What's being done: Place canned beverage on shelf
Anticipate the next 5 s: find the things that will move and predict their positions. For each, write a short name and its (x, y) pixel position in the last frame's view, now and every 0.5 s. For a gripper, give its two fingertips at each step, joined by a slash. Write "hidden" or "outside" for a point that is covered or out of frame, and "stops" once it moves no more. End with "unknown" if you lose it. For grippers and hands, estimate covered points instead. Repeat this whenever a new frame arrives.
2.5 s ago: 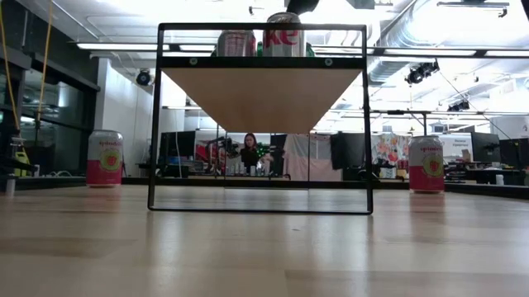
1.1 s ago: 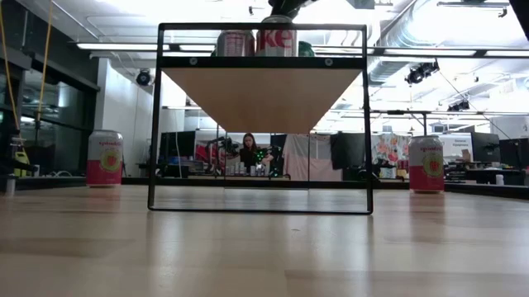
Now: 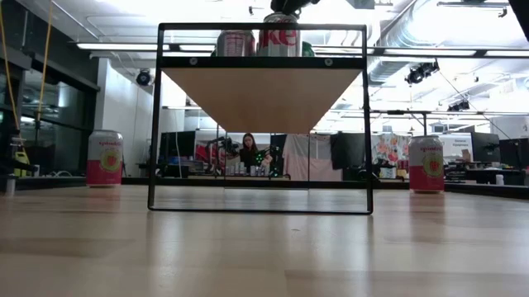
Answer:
robot's right gripper: (284, 15)/(271, 35) (283, 22)/(271, 44) (281, 22)/(272, 43) (272, 28)/(283, 47) (269, 38)/(292, 52) (268, 37)/(292, 52) (268, 36)/(292, 52) (269, 36)/(291, 52) (265, 20)/(289, 44) outside/(278, 9) (279, 2)/(267, 23)

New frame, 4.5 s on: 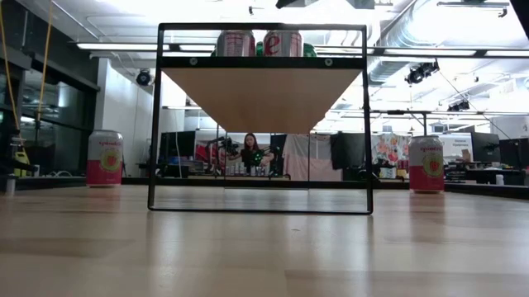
robot's right gripper: outside/(278, 9) (279, 2)/(267, 23) (293, 31)/(271, 43) (289, 39)/(277, 45) (281, 32)/(282, 44) (281, 36)/(282, 45) (280, 36)/(281, 45) (280, 34)/(278, 44) (280, 38)/(281, 45) (278, 36)/(280, 44) (278, 34)/(279, 43)

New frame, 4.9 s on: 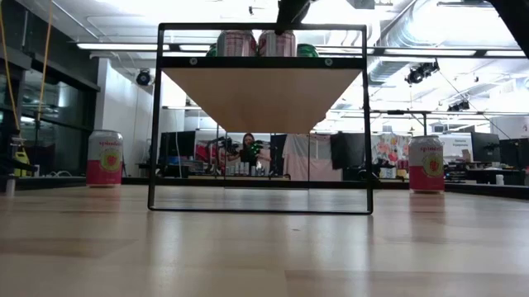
robot's left gripper: outside outside outside outside (186, 15)/(187, 14) (186, 69)/(186, 69) (201, 77)/(201, 77) (208, 80)/(208, 80) (205, 81)/(205, 81) (200, 85)/(200, 85) (195, 88)/(195, 88)
robot's right gripper: (278, 34)/(279, 43) (279, 25)/(279, 42) outside outside/(348, 20) (367, 56)/(372, 61) (352, 70)/(352, 71) (349, 66)/(349, 66) (349, 66)/(349, 66) (348, 68)/(348, 68) (328, 87)/(328, 87) (324, 83)/(324, 83)

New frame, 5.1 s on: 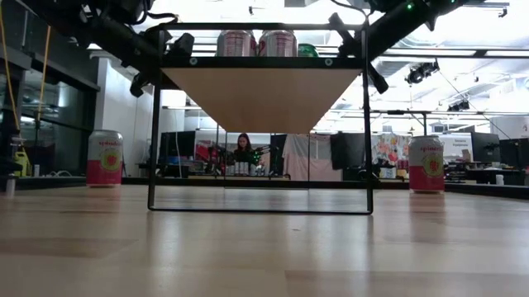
robot's left gripper: (195, 88)/(195, 88) (195, 87)/(195, 87) (200, 67)/(200, 67) outside outside outside outside outside outside outside outside
robot's right gripper: (322, 80)/(322, 80) (312, 81)/(312, 81) (324, 71)/(324, 71) (342, 20)/(342, 20) outside outside outside outside outside outside outside

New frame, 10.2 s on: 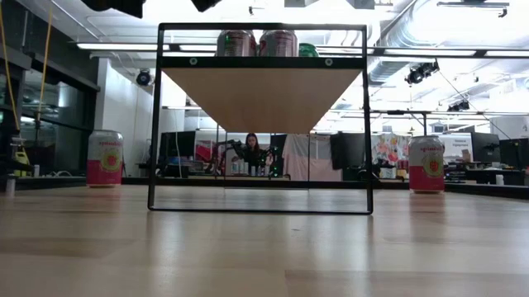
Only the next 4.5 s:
silver Diet Coke can: hidden hidden hidden (368, 4) (345, 16) (329, 25) (324, 30) (320, 35) stops
robot's right gripper: outside outside outside outside (328, 16)/(334, 38) (308, 26)/(316, 46) (298, 16)/(308, 45) outside/(314, 15) outside outside/(378, 1)

